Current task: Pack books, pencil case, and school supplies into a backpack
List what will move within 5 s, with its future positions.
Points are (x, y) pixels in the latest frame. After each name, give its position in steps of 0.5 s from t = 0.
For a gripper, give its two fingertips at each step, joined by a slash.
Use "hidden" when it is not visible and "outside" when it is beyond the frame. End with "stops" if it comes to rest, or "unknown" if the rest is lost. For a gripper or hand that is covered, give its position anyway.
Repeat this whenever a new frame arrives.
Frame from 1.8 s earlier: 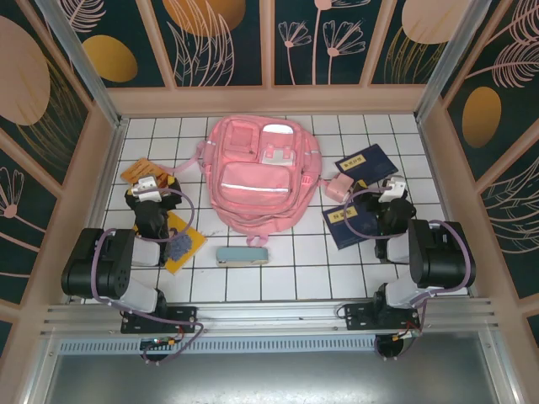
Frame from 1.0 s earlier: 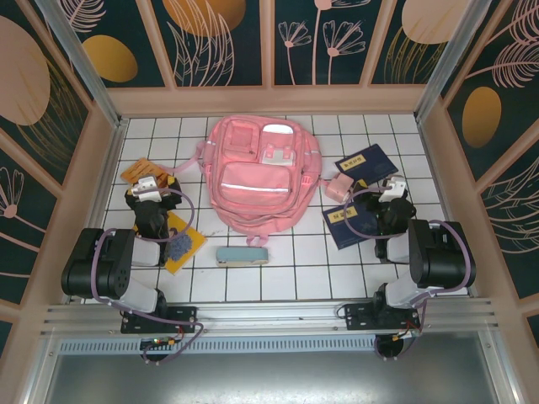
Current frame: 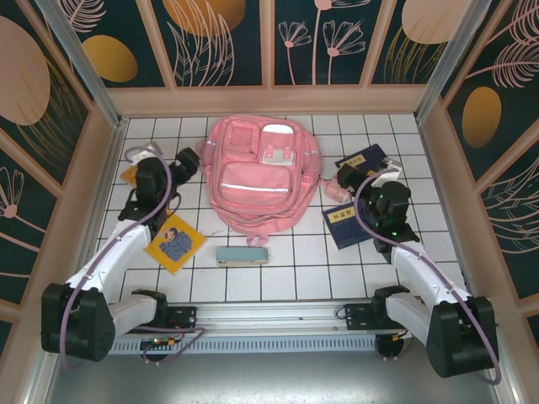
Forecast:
pink backpack: (261, 175) (261, 175) (261, 174) (257, 171) (253, 168) (250, 167) stops
robot's left gripper: (171, 164)/(189, 149) (223, 206)/(236, 195) (232, 221)/(245, 212) (224, 205)/(225, 204) (211, 198)/(211, 198) (201, 194)/(202, 194) (199, 189)/(199, 189) stops
robot's right gripper: (346, 162)/(371, 169) (324, 176)/(350, 177) (309, 183)/(336, 179) (303, 186)/(330, 180) (300, 182)/(312, 178) (303, 188)/(314, 185) (300, 189)/(312, 185) (301, 188)/(309, 186) (296, 191)/(305, 187) (294, 187)/(306, 182) (291, 188)/(304, 181)

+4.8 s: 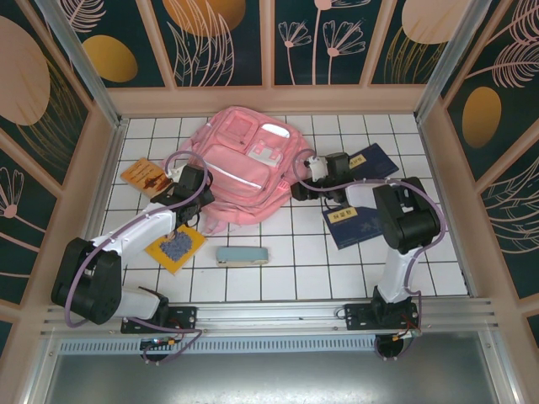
pink backpack: (247, 166) (247, 166) (247, 166) (247, 167) (252, 170) (253, 171) (255, 173) (255, 173) (255, 173) (252, 172) (249, 172)
robot's left gripper: (198, 189)/(199, 189) (199, 189)/(199, 189) (199, 189)/(199, 189) (201, 192)/(201, 192) (207, 201)/(207, 201) (207, 177)/(219, 171) (273, 171)/(283, 172) (285, 170)/(296, 174) (293, 172)/(294, 173) (297, 165)/(297, 165) (278, 157)/(293, 158)
robot's right gripper: (291, 187)/(304, 181) (292, 189)/(302, 184) (295, 194)/(302, 190) (300, 193)/(300, 192) (282, 202)/(282, 202) (286, 207)/(286, 206) (289, 207)/(289, 207) (289, 207)/(289, 207) (289, 209)/(290, 209) (272, 222)/(272, 221) (252, 227)/(253, 225)

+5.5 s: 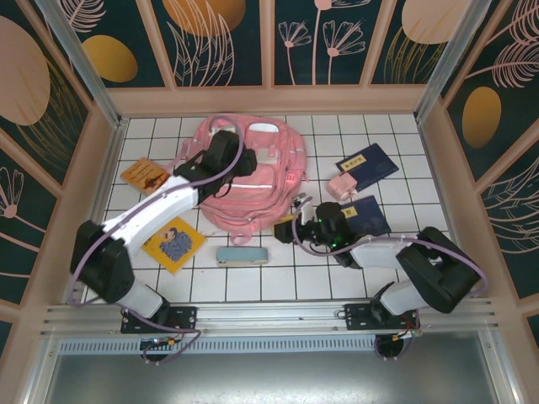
pink backpack: (248, 173) (248, 171) (248, 170) (248, 169) (248, 169) (250, 168) (258, 167) (262, 167) stops
robot's left gripper: (234, 156)/(250, 153) (242, 214)/(251, 213) (246, 225)/(256, 224) (253, 222)/(254, 222) (253, 222)/(253, 222) (249, 220)/(250, 220) (210, 213)/(211, 213) (245, 216)/(253, 215) (285, 210)/(294, 210) (284, 215)/(294, 215) (280, 215)/(289, 216)
robot's right gripper: (271, 224)/(281, 217) (280, 203)/(292, 202) (276, 203)/(288, 203) (271, 204)/(283, 205) (267, 201)/(276, 204) (274, 198)/(274, 198) (308, 176)/(308, 176) (306, 178)/(306, 178) (304, 181)/(305, 181) stops

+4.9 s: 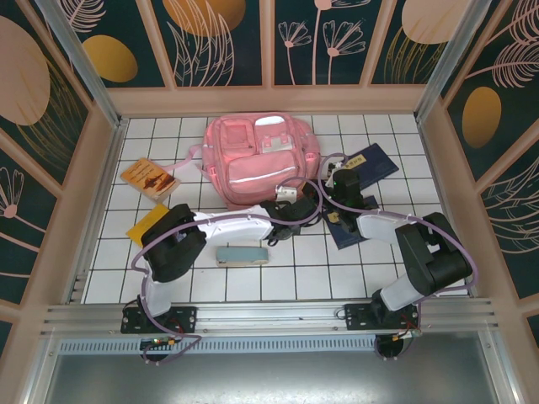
robot's left gripper: (280, 215)/(289, 216) (280, 216)/(280, 216) (242, 215)/(242, 215) (215, 205)/(216, 205) (202, 189)/(220, 186) (243, 174)/(264, 179) (248, 173)/(269, 181) (249, 175)/(274, 185) (254, 175)/(257, 176) (255, 165)/(256, 165) (250, 180)/(274, 186)
robot's right gripper: (304, 182)/(304, 182) (304, 183)/(304, 184) (315, 183)/(316, 183) (306, 185)/(307, 185) (292, 175)/(292, 175) (289, 162)/(289, 162) (290, 159)/(290, 159) (289, 156)/(289, 156) (291, 155)/(291, 156) (292, 151)/(299, 156) (344, 191)/(357, 200)

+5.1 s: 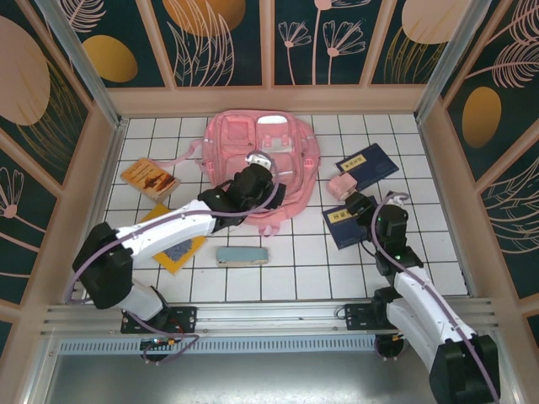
navy book with yellow label: (356, 222) (356, 222) (355, 222) (348, 221) (336, 222) (313, 228) (310, 237) (310, 236) (308, 235) (302, 234) (298, 235)
robot's left gripper: (253, 177)/(280, 183) (295, 221)/(314, 226) (300, 229)/(319, 234) (294, 222)/(315, 227) (295, 223)/(317, 227) (285, 213)/(306, 215) (276, 235)/(294, 234) (281, 243)/(297, 242) (286, 228)/(302, 227) (277, 228)/(291, 228) (279, 228)/(291, 228)
robot's right gripper: (352, 193)/(365, 204) (386, 200)/(399, 221) (385, 190)/(399, 211) (360, 201)/(377, 218) (357, 196)/(374, 214) (313, 222)/(332, 233) (339, 217)/(359, 231) (320, 210)/(340, 218) (310, 230)/(327, 235) (314, 230)/(324, 236) (312, 234)/(317, 236)

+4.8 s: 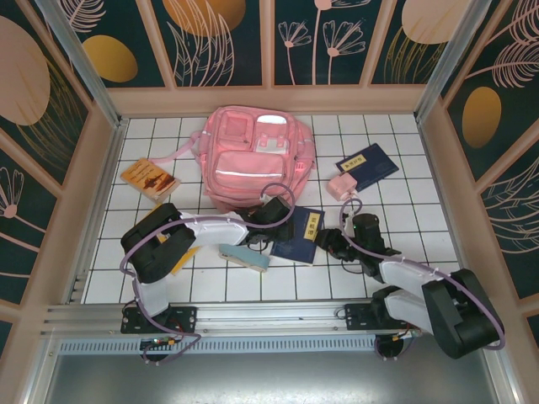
navy book with yellow label: (298, 235) (298, 235) (298, 235) (299, 233) (298, 232) (299, 231) (303, 226) (304, 223) (305, 220) (306, 214) (307, 207)
robot's left gripper: (278, 228)/(291, 228) (279, 228)/(292, 228) (281, 229)/(292, 229) (280, 231)/(293, 230) (280, 231)/(293, 231) (281, 231)/(293, 231) (275, 230)/(291, 228) (285, 230)/(297, 226) (286, 221)/(287, 220) (289, 215)/(289, 215) (290, 210)/(290, 210)
robot's right gripper: (313, 235)/(318, 238) (312, 235)/(317, 238) (314, 235)/(320, 238) (317, 236)/(319, 237) (309, 232)/(314, 234) (309, 233)/(312, 234) (319, 228)/(319, 228) (315, 225)/(315, 225) (317, 225)/(317, 225) (313, 222)/(320, 224) (313, 220)/(318, 221)

